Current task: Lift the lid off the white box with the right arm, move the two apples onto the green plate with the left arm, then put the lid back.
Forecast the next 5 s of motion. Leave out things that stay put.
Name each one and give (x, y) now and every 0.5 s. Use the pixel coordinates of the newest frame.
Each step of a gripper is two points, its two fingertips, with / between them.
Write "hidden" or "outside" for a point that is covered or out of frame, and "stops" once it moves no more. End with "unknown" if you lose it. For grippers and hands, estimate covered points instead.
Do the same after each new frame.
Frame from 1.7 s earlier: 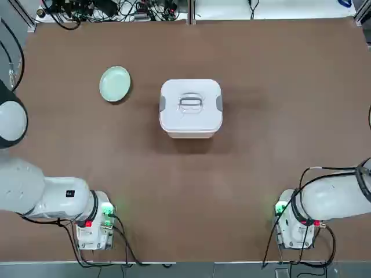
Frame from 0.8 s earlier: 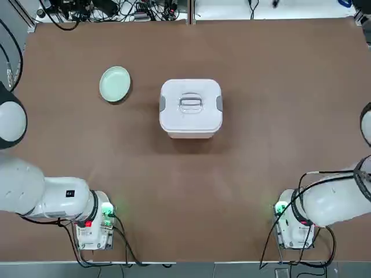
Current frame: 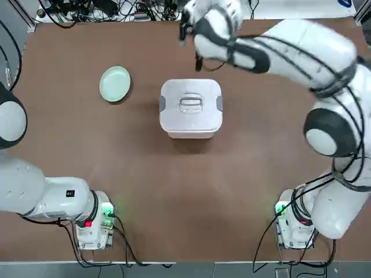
white lid with handle: (191, 105) (191, 105) (191, 105) (191, 105) (191, 105) (191, 104) (191, 103) (206, 88) (225, 69) (239, 61) (248, 62)
left gripper: (59, 18)/(78, 21) (58, 16)/(77, 19) (57, 15)/(76, 18) (56, 14)/(74, 17) (54, 14)/(73, 17) (53, 14)/(72, 17) (52, 13)/(71, 16) (52, 13)/(71, 16) (52, 12)/(71, 15) (53, 12)/(72, 15) (56, 12)/(74, 14)
right gripper: (198, 71)/(199, 64) (194, 91)/(194, 84) (193, 101)/(193, 94) (194, 105)/(194, 99) (194, 104)/(194, 101) (193, 102)/(194, 99) (193, 100)/(194, 97) (209, 84)/(210, 81) (230, 65)/(231, 62) (244, 57)/(245, 54) (254, 57)/(256, 54)

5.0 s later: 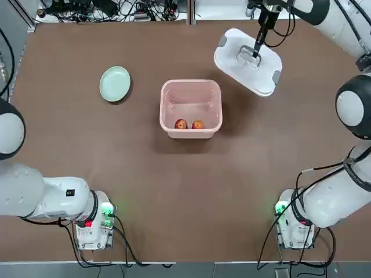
left gripper: (56, 12)/(74, 14) (102, 27)/(122, 29) (149, 42)/(171, 44) (175, 74)/(197, 74) (185, 97)/(205, 95) (188, 110)/(206, 109) (191, 120)/(207, 119) (190, 128)/(207, 127) (191, 130)/(207, 129) (191, 129)/(205, 128) (190, 122)/(203, 121)

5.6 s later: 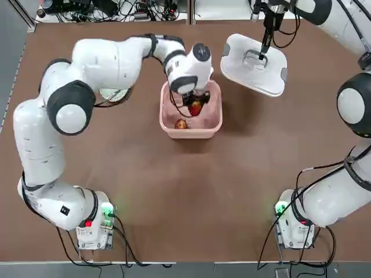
red-yellow apple: (195, 108) (180, 81) (145, 63) (132, 67) (120, 70) (110, 73) stops
left gripper: (189, 108)/(202, 107) (173, 78)/(187, 78) (137, 60)/(152, 60) (126, 65)/(140, 64) (115, 69)/(127, 68) (109, 73)/(120, 72) (122, 71)/(136, 70) (136, 70)/(153, 69) (152, 80)/(170, 79) (169, 105)/(187, 104) (174, 117)/(191, 116)

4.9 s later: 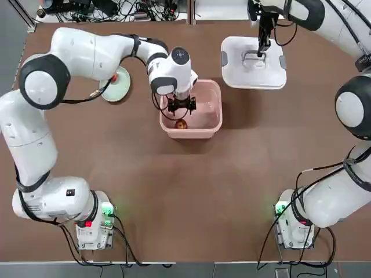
white lid with handle: (254, 63) (253, 64) (253, 64) (252, 65) (252, 65) (252, 65) (252, 65) (252, 65) (239, 74) (224, 85) (210, 97)
red apple: (181, 125) (181, 125) (181, 125) (181, 125) (180, 124) (176, 117) (166, 98) (156, 80) (141, 77) (125, 77) (115, 79)
left gripper: (174, 116)/(191, 115) (174, 120)/(190, 119) (174, 124)/(190, 124) (173, 129)/(189, 129) (173, 127)/(188, 127) (169, 118)/(183, 118) (159, 98)/(173, 98) (148, 78)/(164, 78) (133, 74)/(148, 74) (117, 75)/(132, 74) (108, 77)/(122, 76)
right gripper: (259, 57)/(260, 54) (259, 57)/(260, 54) (258, 58)/(259, 55) (258, 58)/(259, 56) (257, 59)/(258, 56) (257, 59)/(258, 56) (257, 59)/(258, 56) (257, 59)/(258, 56) (244, 68)/(245, 65) (229, 79)/(230, 77) (215, 92)/(215, 89)

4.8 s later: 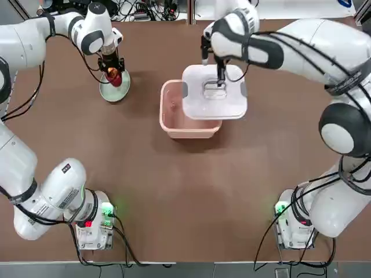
white lid with handle: (214, 92) (203, 105) (197, 108) (192, 108) stops
left gripper: (108, 76)/(122, 74) (109, 79)/(123, 78) (107, 79)/(125, 78) (102, 64)/(118, 63) (101, 56)/(119, 56) (98, 43)/(116, 43) (86, 33)/(105, 35) (69, 24)/(89, 29) (62, 21)/(83, 25) (60, 18)/(80, 21) (59, 15)/(78, 18)
right gripper: (220, 86)/(220, 83) (208, 100)/(208, 97) (201, 103)/(202, 100) (196, 104)/(197, 101) (195, 105)/(195, 103) (195, 105)/(195, 102) (196, 108)/(196, 101) (196, 106)/(196, 98) (198, 94)/(199, 87) (209, 71)/(210, 64) (227, 47)/(226, 39)

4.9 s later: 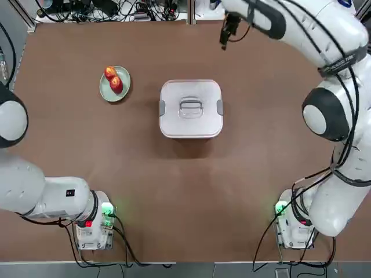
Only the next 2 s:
right gripper: (223, 50)/(223, 42) (241, 34)/(239, 25) (280, 12)/(298, 8) (321, 7)/(325, 1) (319, 17)/(322, 10)

